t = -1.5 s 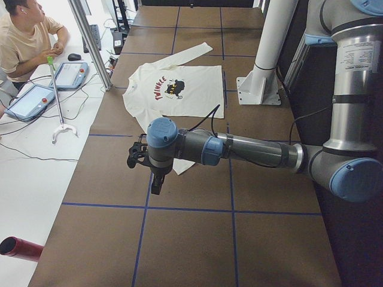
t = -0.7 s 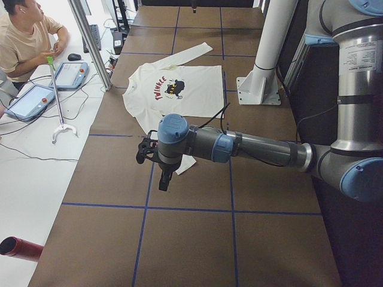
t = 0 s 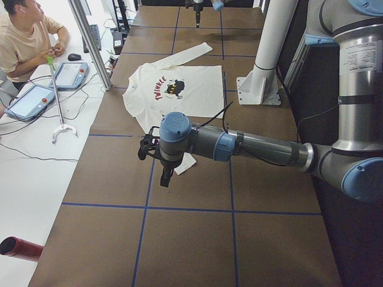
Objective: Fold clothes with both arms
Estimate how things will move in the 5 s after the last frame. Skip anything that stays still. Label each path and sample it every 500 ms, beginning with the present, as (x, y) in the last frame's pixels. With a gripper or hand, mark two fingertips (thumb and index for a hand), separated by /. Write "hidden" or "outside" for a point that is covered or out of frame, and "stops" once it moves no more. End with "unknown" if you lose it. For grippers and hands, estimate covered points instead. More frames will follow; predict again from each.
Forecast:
hand on the left: (55, 49)/(59, 52) (55, 49)/(59, 52) (55, 49)/(59, 52) (52, 48)/(56, 52) (47, 47)/(51, 50) (46, 47)/(49, 49) (29, 45)/(33, 48) (12, 43)/(17, 46) (10, 42)/(15, 44) (9, 40)/(14, 41) (7, 39)/(13, 39)
hand on the right: (56, 48)/(58, 53) (56, 48)/(58, 53) (56, 48)/(58, 53) (54, 48)/(56, 53) (50, 46)/(51, 51) (47, 45)/(47, 50) (33, 43)/(32, 48) (18, 42)/(15, 46) (16, 40)/(12, 43) (14, 38)/(10, 41) (12, 36)/(7, 39)
robot's left gripper: (166, 182)/(173, 162) (164, 181)/(172, 161) (165, 182)/(172, 161) (165, 182)/(172, 162) (165, 183)/(172, 162) (165, 182)/(172, 162) (162, 168)/(171, 148) (159, 158)/(169, 138) (161, 148)/(169, 129) (166, 144)/(172, 128) (171, 158)/(173, 144)
robot's right gripper: (199, 32)/(199, 28) (203, 41)/(204, 37) (203, 42)/(205, 39) (204, 45)/(205, 41) (204, 45)/(205, 44) (205, 43)/(205, 43) (188, 47)/(188, 47) (162, 70)/(162, 70) (169, 101)/(169, 101) (165, 105)/(168, 102) (162, 71)/(168, 69)

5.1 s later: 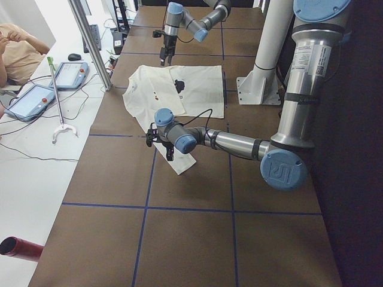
cream long-sleeve shirt: (171, 99) (171, 99) (171, 99) (171, 99) (171, 99) (171, 99) (171, 98) (172, 96) (172, 93) stops
robot's left gripper: (172, 160)/(173, 146) (175, 172)/(175, 161) (177, 175)/(177, 164) (177, 174)/(177, 166) (178, 176)/(178, 168) (178, 172)/(178, 171) (181, 156)/(181, 156) (177, 116)/(177, 116) (173, 65)/(173, 65) (172, 56)/(172, 56) (170, 57)/(169, 52)
robot's right gripper: (163, 67)/(169, 65) (170, 54)/(175, 52) (170, 53)/(175, 52) (170, 53)/(175, 52) (170, 52)/(175, 51) (169, 49)/(174, 48) (168, 46)/(174, 45) (166, 31)/(171, 30) (168, 20)/(172, 18) (174, 14)/(178, 13) (176, 15)/(180, 13)

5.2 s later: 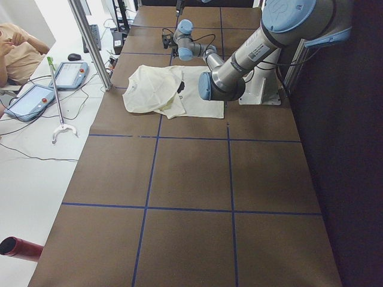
hand on the left: (10, 41)/(15, 39) (20, 41)/(25, 42) (31, 42)/(35, 45) (41, 43)/(45, 48) (53, 47)/(58, 51) (66, 51)/(72, 54) (74, 53)/(81, 56) stops
hand on the right: (15, 36)/(11, 41) (23, 39)/(21, 43) (30, 41)/(30, 46) (38, 43)/(40, 48) (46, 42)/(48, 47) (55, 42)/(56, 47) (60, 41)/(61, 47) stops
robot's left gripper: (173, 57)/(171, 47) (184, 62)/(182, 51) (192, 68)/(191, 57) (193, 67)/(192, 55) (192, 66)/(190, 54) (192, 67)/(190, 54) (192, 67)/(190, 55) (200, 78)/(198, 66) (213, 91)/(209, 81) (222, 97)/(217, 87) (223, 108)/(218, 100)
robot's right gripper: (178, 18)/(181, 17) (188, 39)/(191, 36) (205, 60)/(210, 57) (216, 67)/(221, 64) (219, 68)/(223, 64) (220, 68)/(222, 66) (221, 67)/(221, 67) (221, 65)/(221, 65) (222, 62)/(222, 62) stops

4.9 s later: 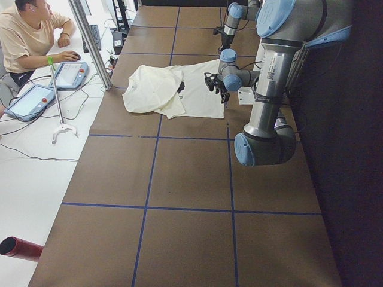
cream long-sleeve shirt: (175, 90) (175, 90) (175, 90) (175, 90) (176, 89) (178, 88) (178, 87) (171, 87) (166, 88) (164, 88) (162, 88)
hand on the left: (74, 54)/(80, 57) (74, 54)/(80, 57) (74, 54)/(81, 57) (74, 54)/(81, 57) (74, 54)/(81, 57) (74, 54)/(80, 57) (74, 54)/(80, 57) (74, 53)/(80, 57) (73, 53)/(79, 56) (71, 52)/(76, 55) (63, 49)/(68, 51)
hand on the right: (59, 41)/(60, 47) (59, 41)/(60, 47) (59, 41)/(60, 47) (59, 41)/(60, 47) (59, 41)/(60, 46) (59, 41)/(60, 46) (59, 41)/(60, 46) (59, 41)/(60, 46) (59, 41)/(61, 46) (59, 40)/(62, 45) (52, 35)/(54, 38)
robot's left gripper: (222, 106)/(217, 97) (224, 117)/(219, 109) (224, 120)/(221, 114) (223, 119)/(222, 116) (223, 113)/(223, 113) (230, 96)/(230, 96) (224, 90)/(223, 89) (190, 89)/(190, 89) (164, 98)/(164, 97) (150, 104)/(150, 104) (144, 104)/(144, 103)
robot's right gripper: (221, 60)/(221, 60) (220, 60)/(220, 60) (220, 60)/(220, 60) (220, 59)/(220, 59) (220, 59)/(220, 59) (228, 56)/(228, 56) (219, 52)/(219, 52) (187, 58)/(187, 58) (164, 59)/(164, 59) (154, 60)/(154, 60) (152, 60)/(152, 60)

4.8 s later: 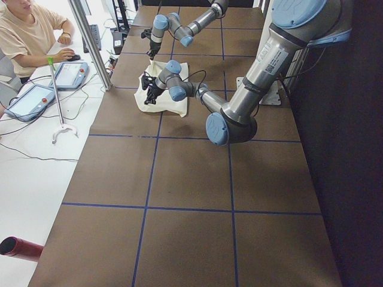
cream long-sleeve shirt: (162, 88) (162, 88) (162, 88) (162, 88) (162, 88) (162, 88) (168, 86) (182, 81) (198, 77) (209, 74) (209, 74)
hand on the left: (69, 51)/(75, 54) (55, 47)/(59, 48) (40, 42)/(44, 42) (28, 42)/(31, 40) (27, 56)/(31, 57) (26, 71)/(30, 73) (26, 80)/(30, 84) stops
hand on the right: (59, 39)/(62, 44) (42, 29)/(43, 30) (24, 19)/(23, 16) (11, 11)/(8, 6) (13, 14)/(10, 8) (15, 16)/(12, 11) (17, 18)/(14, 13) stops
robot's left gripper: (146, 104)/(146, 104) (141, 103)/(141, 101) (140, 102)/(139, 95) (141, 104)/(140, 97) (141, 105)/(141, 98) (141, 105)/(141, 97) (141, 104)/(141, 97) (145, 95)/(145, 87) (166, 79)/(163, 69) (179, 72)/(176, 60) (197, 86)/(192, 73)
robot's right gripper: (152, 60)/(152, 60) (152, 60)/(152, 60) (165, 60)/(169, 58) (181, 62)/(185, 59) (183, 64)/(187, 61) (184, 65)/(188, 62) (189, 64)/(189, 64) (206, 56)/(206, 56) (233, 46)/(233, 46) (242, 52)/(244, 48) (209, 52)/(215, 49)

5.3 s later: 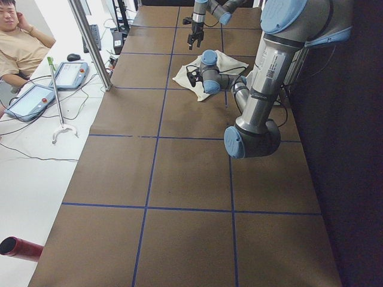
cream long-sleeve shirt: (209, 74) (209, 74) (209, 74) (209, 74) (205, 75) (191, 81) (176, 87) (170, 89) stops
hand on the left: (27, 81)/(31, 85) (25, 82)/(29, 87) (25, 83)/(29, 87) (25, 83)/(29, 87) (27, 78)/(30, 82) (31, 65)/(35, 70) (36, 52)/(40, 57) (52, 49)/(57, 53) (74, 53)/(81, 57) stops
robot's left gripper: (204, 91)/(199, 80) (205, 97)/(200, 87) (205, 100)/(201, 93) (205, 100)/(202, 94) (198, 95)/(198, 94) (161, 93)/(161, 92) (136, 89)/(136, 88) (148, 87)/(147, 78) (154, 88)/(153, 78) stops
robot's right gripper: (192, 51)/(199, 48) (189, 50)/(195, 47) (188, 51)/(195, 48) (187, 52)/(194, 50) (187, 53)/(194, 50) (185, 53)/(192, 51) (187, 59)/(194, 57) (194, 68)/(199, 65) (199, 75)/(204, 71) (202, 77)/(206, 73) (203, 77)/(204, 76)

